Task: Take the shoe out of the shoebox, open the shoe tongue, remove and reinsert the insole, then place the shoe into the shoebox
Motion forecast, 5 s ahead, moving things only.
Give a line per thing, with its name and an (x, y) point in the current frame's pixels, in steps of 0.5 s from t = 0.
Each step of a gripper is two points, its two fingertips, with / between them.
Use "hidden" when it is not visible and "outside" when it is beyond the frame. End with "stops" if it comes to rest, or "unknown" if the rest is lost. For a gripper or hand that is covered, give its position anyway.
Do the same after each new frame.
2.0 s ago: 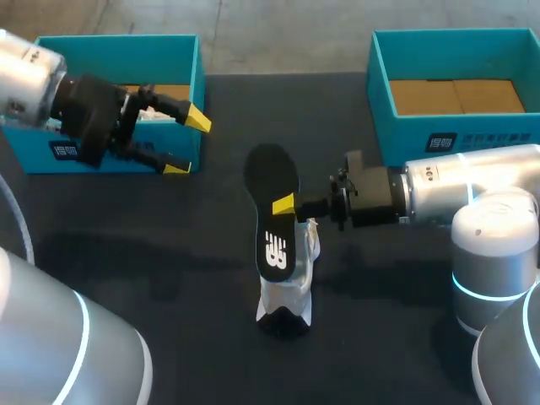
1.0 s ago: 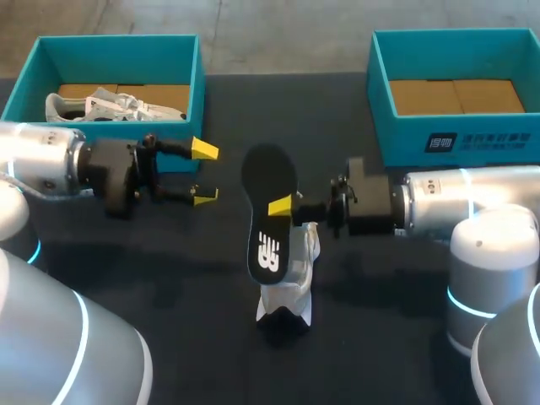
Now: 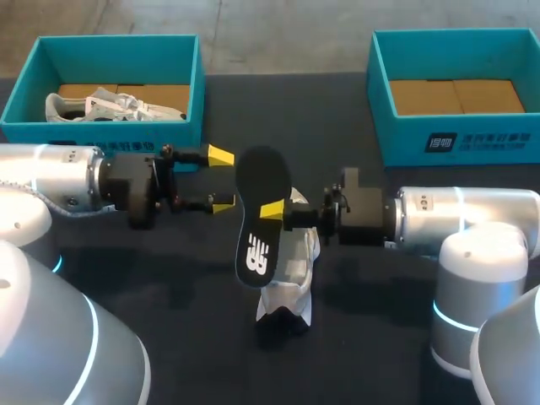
black insole with white logo: (262, 214) (255, 211) (251, 211) (251, 211) (252, 211) (252, 212) (252, 213) (241, 218) (222, 234) (220, 259) (224, 278)
robot's left gripper: (233, 162)/(235, 198) (241, 167)/(242, 191) (248, 172)/(248, 186) (252, 177)/(252, 185) (256, 178)/(256, 182) (259, 180)/(259, 183) (260, 181)/(260, 184) (250, 185)/(249, 188) (236, 202)/(235, 204) (242, 231)/(241, 233) (253, 257)/(251, 259)
robot's right gripper: (260, 214)/(260, 215) (252, 212)/(252, 213) (249, 212)/(249, 213) (249, 212)/(249, 213) (249, 212)/(249, 213) (249, 212)/(249, 213) (250, 205)/(253, 222) (269, 199)/(277, 232) (291, 208)/(302, 243) (315, 225)/(332, 256) (344, 250)/(363, 276)

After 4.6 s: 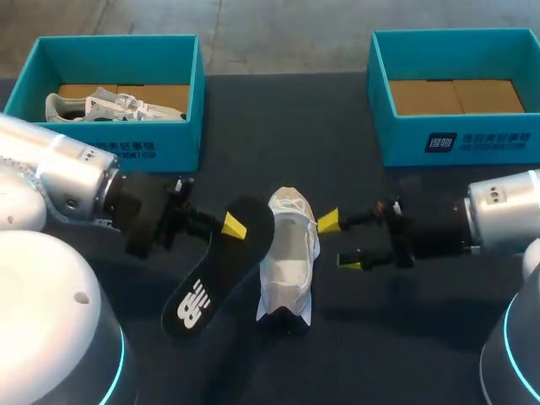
black insole with white logo: (221, 265) (225, 281) (228, 297) (236, 302) (246, 303) (254, 304) (258, 302) (258, 300) (258, 298) (258, 296) (257, 293)
robot's left gripper: (244, 236)/(243, 239) (253, 259)/(252, 261) (254, 266)/(253, 268) (254, 278)/(253, 280) (268, 278)/(267, 281) (277, 280)/(276, 282) stops
robot's right gripper: (320, 232)/(338, 261) (348, 248)/(367, 273) (347, 270)/(369, 284) (331, 292)/(354, 292) (327, 300)/(353, 296) (330, 304)/(355, 296) (323, 304)/(350, 295) (323, 309)/(348, 297) (322, 312)/(346, 295) stops

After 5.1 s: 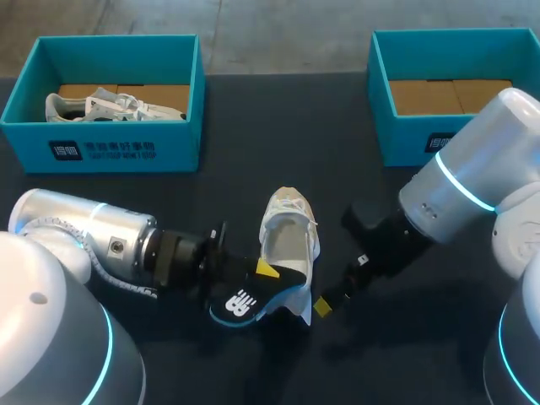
black insole with white logo: (256, 292) (258, 286) (260, 281) (255, 280) (249, 283) (250, 286) (254, 287) (259, 288) (263, 287) (267, 286) (268, 283)
robot's left gripper: (278, 278)/(277, 281) (279, 274)/(279, 277) (281, 272)/(280, 275) (276, 271)/(276, 274) (267, 274)/(267, 277) (271, 273)/(270, 276) (275, 272)/(274, 274) (278, 274)/(277, 276) (279, 271)/(279, 274) stops

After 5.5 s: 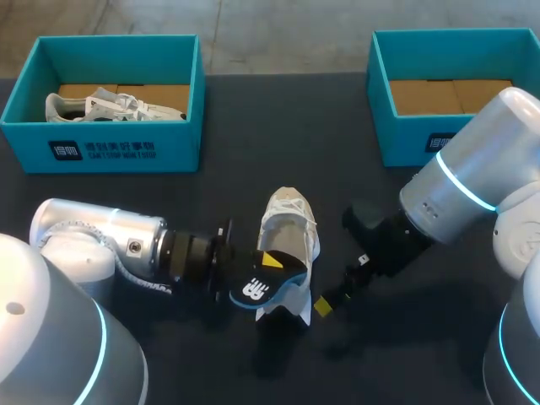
black insole with white logo: (268, 279) (272, 278) (276, 276) (280, 276) (283, 277) (283, 280) (283, 283) (284, 285) (285, 288) (286, 285) (287, 282)
robot's left gripper: (282, 268)/(281, 271) (284, 268)/(283, 271) (283, 266)/(283, 269) (284, 265)/(283, 268) (284, 266)/(284, 269) (284, 266)/(283, 269) (284, 261)/(283, 270) stops

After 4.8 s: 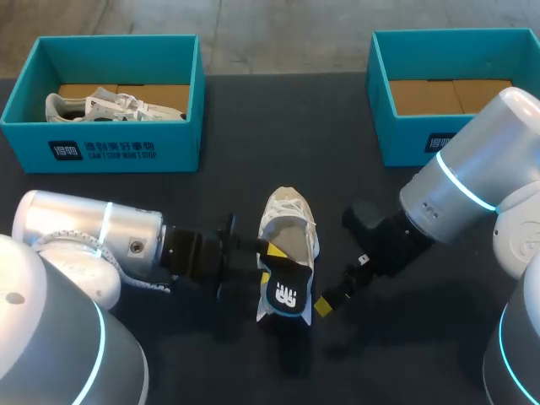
black insole with white logo: (287, 283) (288, 281) (289, 280) (289, 274) (287, 271) (286, 267) (287, 263) stops
robot's left gripper: (285, 258)/(282, 273) (290, 260)/(286, 274) (294, 265)/(291, 277) (296, 268)/(295, 271) (294, 268)/(293, 271) (290, 268)/(289, 271) (291, 265)/(290, 268) (292, 263)/(291, 266) (297, 253)/(292, 272) stops

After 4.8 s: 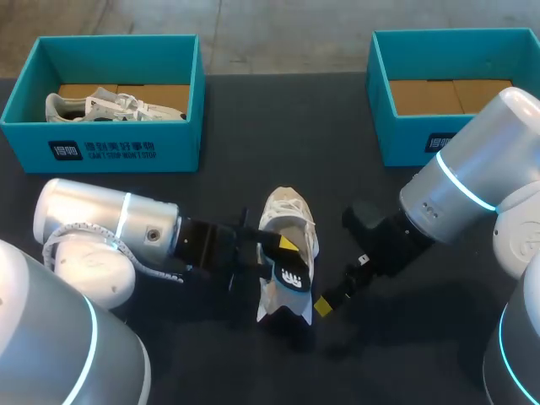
black insole with white logo: (287, 263) (288, 262) (289, 260) (290, 259) (288, 256) (287, 255) (285, 253) (285, 251) (286, 252) (287, 255) (288, 257)
robot's left gripper: (296, 251)/(292, 269) (298, 252)/(294, 270) (299, 256)/(296, 271) (298, 263)/(297, 266) (296, 263)/(296, 265) (296, 263)/(295, 266) (291, 261)/(290, 264) (292, 260)/(291, 262) (295, 253)/(290, 268) (288, 256)/(283, 270) (294, 259)/(289, 272)

